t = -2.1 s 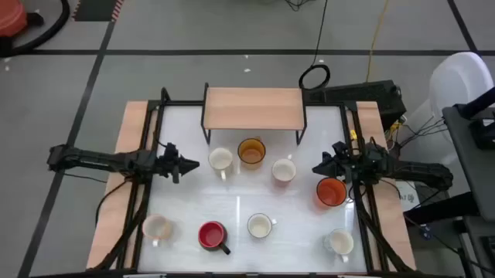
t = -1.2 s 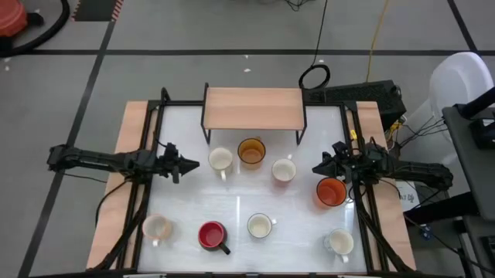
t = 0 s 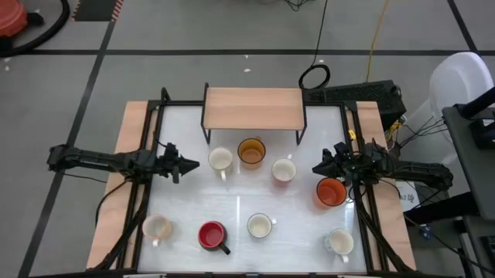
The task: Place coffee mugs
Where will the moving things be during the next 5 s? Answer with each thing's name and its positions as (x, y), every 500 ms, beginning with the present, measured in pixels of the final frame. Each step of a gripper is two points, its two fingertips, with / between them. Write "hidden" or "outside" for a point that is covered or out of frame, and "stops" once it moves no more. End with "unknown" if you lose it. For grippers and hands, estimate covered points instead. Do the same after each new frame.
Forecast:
robot's right gripper: (312, 173)/(311, 171) (312, 173)/(311, 171) (313, 171)/(312, 170) (316, 169)/(314, 168) (344, 131)/(341, 131) (334, 123)/(331, 125) (319, 130)/(317, 131) (330, 116)/(329, 116) (349, 124)/(350, 119) (340, 106)/(341, 101) (328, 96)/(329, 91)

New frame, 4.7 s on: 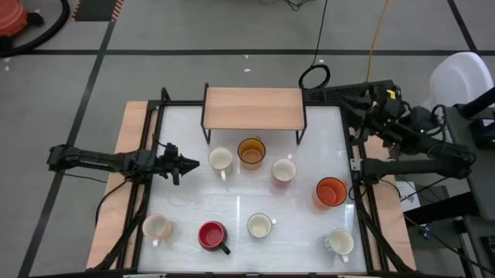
robot's right gripper: (335, 101)/(336, 96) (322, 95)/(323, 90) (309, 128)/(309, 123) (302, 149)/(301, 145) (295, 169)/(294, 165) (297, 175)/(296, 171) (302, 170)/(302, 166) (311, 175)/(311, 166) (322, 178)/(323, 167) (326, 184)/(325, 172) (326, 189)/(324, 175)

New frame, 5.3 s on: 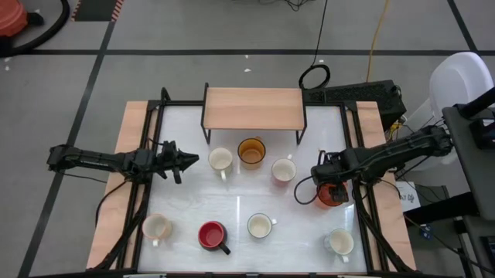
orange translucent mug: (330, 193) (330, 195) (329, 198) (318, 194) (314, 187) (302, 175) (281, 160) (271, 144) (261, 127) (261, 124) (261, 123)
robot's left gripper: (199, 157)/(199, 159) (199, 157)/(199, 159) (199, 157)/(199, 159) (199, 157)/(199, 159) (198, 154)/(199, 156) (195, 148)/(197, 155) (201, 132)/(206, 147) (218, 131)/(222, 148) (237, 129)/(236, 142) (251, 134)/(248, 143) (254, 130)/(248, 136)
robot's right gripper: (331, 189)/(329, 176) (329, 183)/(328, 179) (326, 182)/(326, 182) (321, 179)/(321, 179) (319, 175)/(319, 175) (307, 163)/(307, 163) (286, 146)/(286, 146) (275, 119)/(275, 118) (268, 115)/(268, 115) (268, 109)/(268, 109) (267, 111)/(267, 111)

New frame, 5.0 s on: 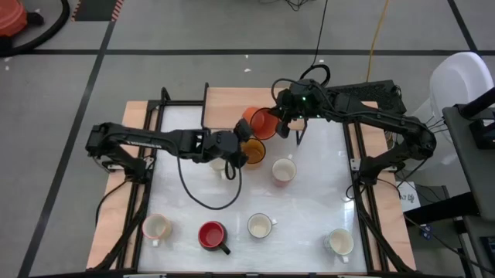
orange translucent mug: (261, 123) (263, 124) (267, 126) (271, 130) (270, 130) (269, 130) (269, 130) (269, 130) (267, 131) (263, 135) (258, 146)
robot's left gripper: (254, 130)/(248, 135) (255, 130)/(251, 131) (255, 131)/(255, 131) (256, 130)/(255, 130) (255, 130)/(255, 130) (254, 130)/(254, 131) (254, 130)/(253, 130) (254, 130)/(254, 130) (257, 131)/(253, 134) (251, 131)/(247, 136) (246, 147)/(242, 153)
robot's right gripper: (267, 111)/(267, 111) (268, 112)/(268, 112) (268, 111)/(268, 111) (263, 110)/(266, 105) (264, 113)/(267, 102) (273, 149)/(272, 137) (270, 152)/(268, 141) (270, 144)/(270, 143) (270, 143)/(270, 143) (268, 146)/(268, 146) (266, 155)/(265, 155)

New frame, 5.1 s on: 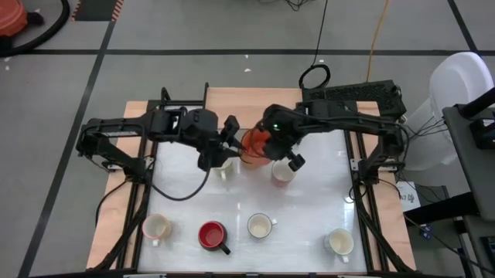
orange translucent mug: (257, 148) (254, 161) (255, 168) (257, 174) (259, 184) (260, 195) (256, 191) (250, 185) (248, 180) (248, 177) (249, 176)
robot's left gripper: (244, 148)/(239, 155) (239, 160)/(233, 166) (238, 164)/(232, 170) (231, 167)/(225, 173) (233, 171)/(226, 176) (234, 174)/(229, 177) (234, 178)/(227, 182) (232, 178)/(223, 183) (231, 184)/(222, 190) (233, 182)/(225, 187) (228, 185)/(220, 191)
robot's right gripper: (265, 158)/(265, 158) (262, 168)/(262, 168) (263, 172)/(263, 172) (268, 180)/(268, 180) (272, 189)/(272, 189) (272, 196)/(272, 196) (269, 200)/(269, 200) (260, 189)/(260, 189) (254, 186)/(254, 186) (260, 190)/(260, 190) (258, 188)/(258, 188)

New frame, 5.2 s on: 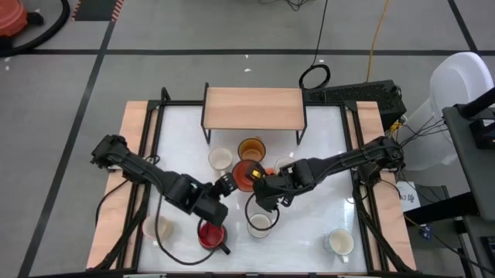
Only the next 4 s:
orange translucent mug: (250, 175) (247, 173) (246, 171) (245, 171) (242, 171) (237, 145) (230, 114) (222, 64) (214, 15)
robot's left gripper: (231, 185)/(223, 190) (234, 178)/(228, 184) (236, 177)/(229, 183) (233, 180)/(232, 181) (230, 178)/(230, 178) (228, 168)/(228, 168) (223, 122)/(222, 123) (220, 68)/(220, 70) (215, 26)/(216, 27)
robot's right gripper: (256, 185)/(256, 185) (256, 181)/(255, 180) (254, 181)/(254, 181) (254, 182)/(254, 182) (253, 192)/(249, 189) (272, 198)/(267, 188) (271, 201)/(269, 193) (282, 193)/(281, 185) (282, 186)/(282, 178)

